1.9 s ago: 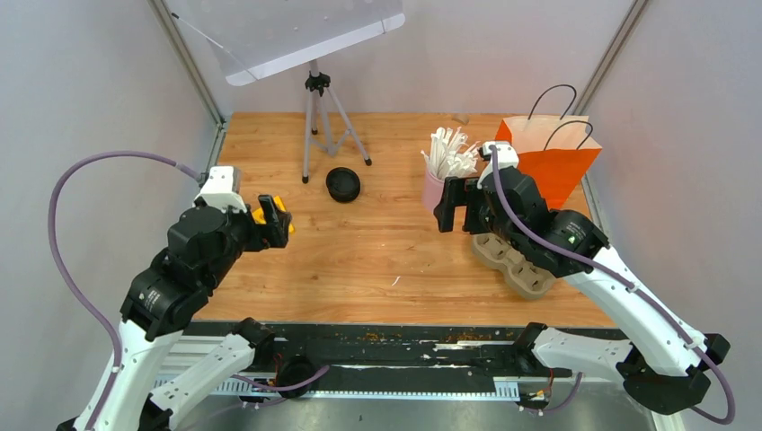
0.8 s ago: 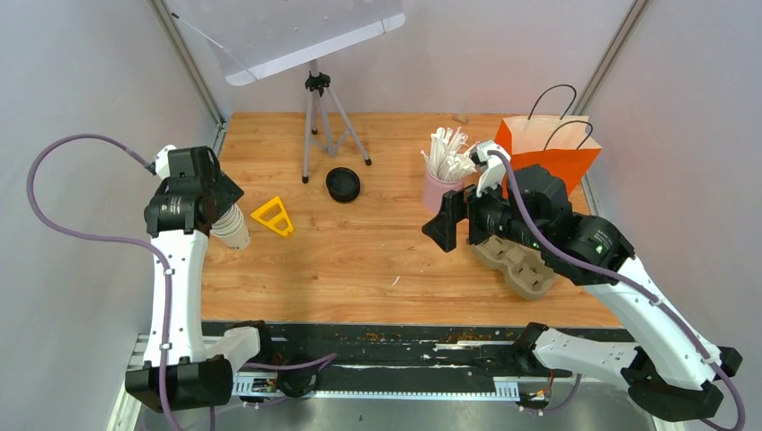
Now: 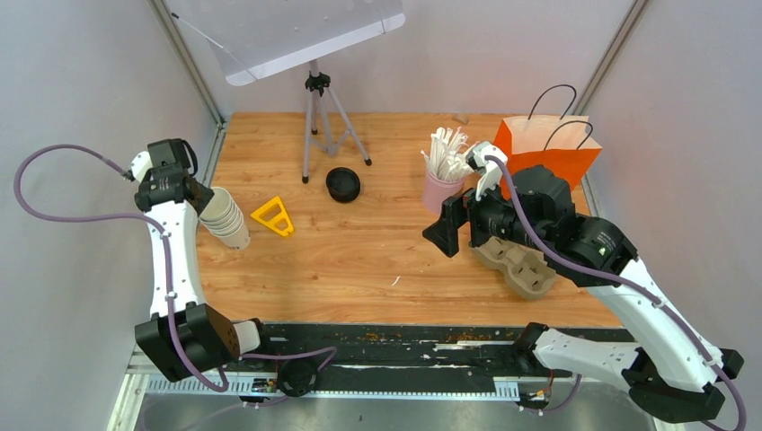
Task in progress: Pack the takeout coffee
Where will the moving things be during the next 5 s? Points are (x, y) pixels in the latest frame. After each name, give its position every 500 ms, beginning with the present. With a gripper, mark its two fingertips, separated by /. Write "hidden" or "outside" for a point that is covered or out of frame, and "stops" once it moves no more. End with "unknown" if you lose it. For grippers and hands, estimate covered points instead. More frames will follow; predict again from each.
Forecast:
robot's right gripper: (424, 232)/(455, 210) (424, 232)/(455, 208) (428, 229)/(460, 204) (430, 228)/(462, 204) (432, 229)/(464, 204) (434, 227)/(467, 203) (435, 226)/(469, 202) (436, 227)/(470, 203) stops

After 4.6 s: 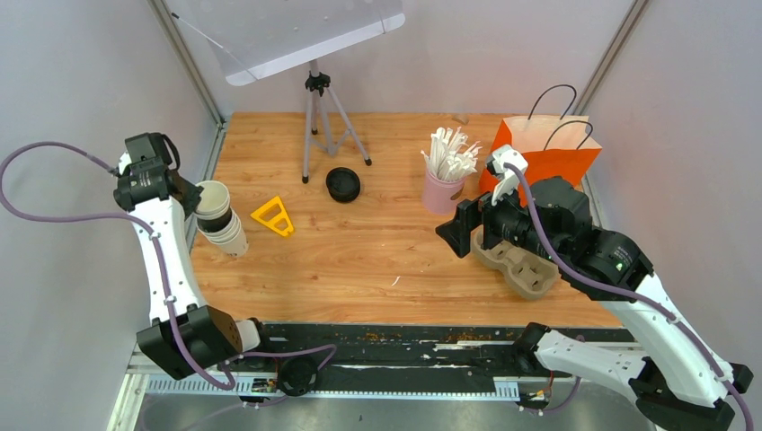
dark paper coffee cup: (215, 205) (218, 207) (221, 209) (225, 209) (224, 209) (223, 209) (223, 209) (222, 205) (218, 196) (208, 183) (236, 179)
stack of paper cups: (224, 230) (227, 230) (230, 231) (236, 232) (238, 233) (239, 234) (239, 235) (238, 234) (234, 231) stops
robot's left gripper: (192, 208)/(192, 208) (196, 214)/(196, 214) (198, 213)/(198, 213) (206, 215)/(206, 215) (203, 217)/(203, 217) (204, 214)/(204, 214) (203, 214)/(203, 214) (204, 211)/(204, 211) (199, 201)/(199, 201) (186, 191)/(186, 191) (208, 186)/(208, 186)
robot's right gripper: (437, 228)/(470, 207) (435, 227)/(468, 206) (370, 198)/(400, 189) (298, 189)/(325, 190) (253, 206)/(276, 209) (242, 204)/(264, 208) (238, 205)/(259, 208) (236, 209)/(257, 211) (237, 214)/(258, 215) (258, 207)/(282, 202) (349, 204)/(376, 185)

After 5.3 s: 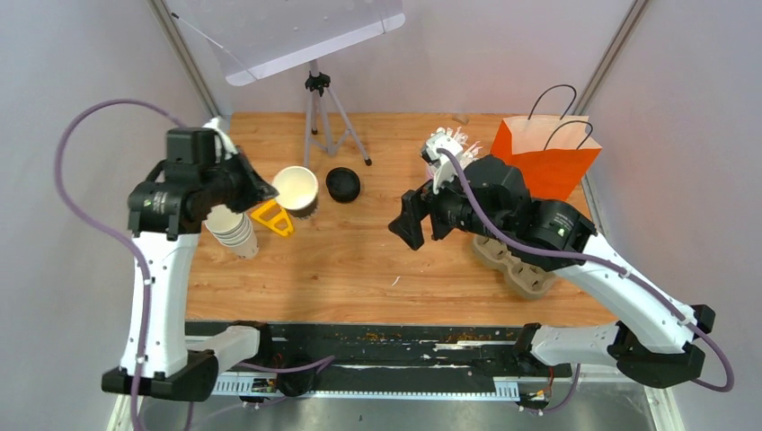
dark paper coffee cup: (296, 192) (390, 220) (400, 232) stops
robot's left gripper: (275, 192)/(275, 192) (374, 210)/(374, 210) (386, 224)/(386, 224) (369, 191)/(380, 193) (349, 180)/(358, 184) (348, 176)/(356, 181) (351, 184)/(359, 189) (353, 186)/(358, 191) stops
robot's right gripper: (390, 225)/(417, 203) (431, 232)/(462, 210) (438, 233)/(470, 213) (441, 233)/(473, 213) (441, 224)/(474, 206) (442, 218)/(476, 203) stops

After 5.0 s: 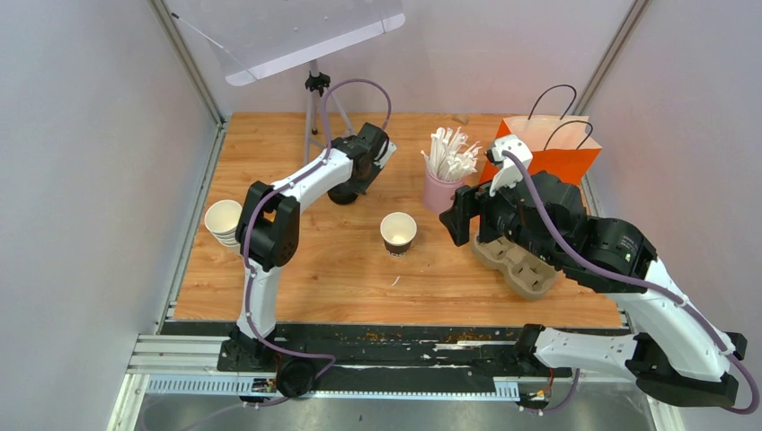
black cup lid: (343, 183) (345, 181) (369, 169) (398, 160) (415, 174) (412, 172) stops
robot's left gripper: (355, 190)/(355, 190) (357, 185)/(357, 185) (371, 164)/(371, 164) (403, 154)/(403, 154) (409, 169)/(409, 169) (404, 165)/(404, 165) (403, 159)/(403, 159) (403, 163)/(403, 163) (402, 164)/(402, 164) stops
robot's right gripper: (442, 215)/(476, 201) (441, 220)/(474, 205) (435, 225)/(468, 205) (418, 224)/(452, 194) (411, 210)/(443, 182) (423, 180)/(443, 157) (414, 177)/(430, 155) (404, 183)/(418, 159) (404, 188)/(420, 164) stops

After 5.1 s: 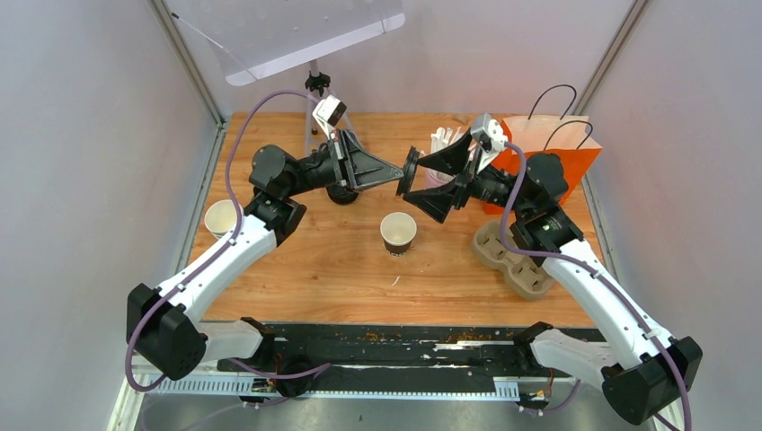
black cup lid: (408, 171) (408, 171) (411, 170) (410, 174) (373, 236) (354, 286) (354, 288) (355, 286) (356, 283) (382, 244) (410, 197)
robot's left gripper: (403, 171)/(403, 171) (404, 171)/(404, 171) (404, 171)/(404, 171) (405, 172)/(405, 172) (405, 181)/(405, 181) (373, 199)/(377, 198) (328, 278)/(336, 278) (333, 288)/(342, 288) (340, 283)/(340, 283) (366, 247)/(366, 247) (401, 203)/(401, 203)
robot's right gripper: (404, 193)/(417, 160) (404, 194)/(416, 160) (407, 194)/(417, 164) (408, 195)/(419, 170) (412, 192)/(422, 172) (420, 200)/(434, 184) (437, 212)/(454, 198) (437, 212)/(454, 197) (433, 213)/(451, 198) (426, 234)/(444, 203) (423, 223)/(440, 181)

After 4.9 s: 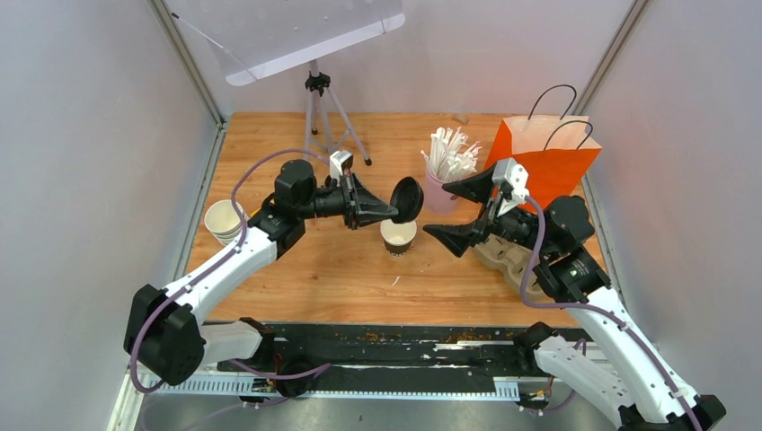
black cup lid: (406, 200) (422, 187) (421, 189) (419, 192) (423, 196) (417, 195) (409, 200) (402, 217) (402, 226) stops
robot's left gripper: (397, 212)/(397, 212) (418, 201)/(418, 201) (418, 203)/(418, 203) (419, 207)/(419, 207) (418, 211)/(418, 211) (367, 190)/(373, 174) (321, 220)/(342, 211) (316, 234)/(339, 227) (318, 237)/(340, 230) (319, 244)/(341, 237) (321, 245)/(343, 237)
robot's right gripper: (423, 226)/(441, 186) (414, 209)/(432, 165) (413, 212)/(429, 163) (412, 216)/(425, 163) (407, 217)/(418, 170) (405, 196)/(422, 161) (395, 196)/(420, 183) (381, 217)/(407, 207) (383, 227)/(409, 216) stops

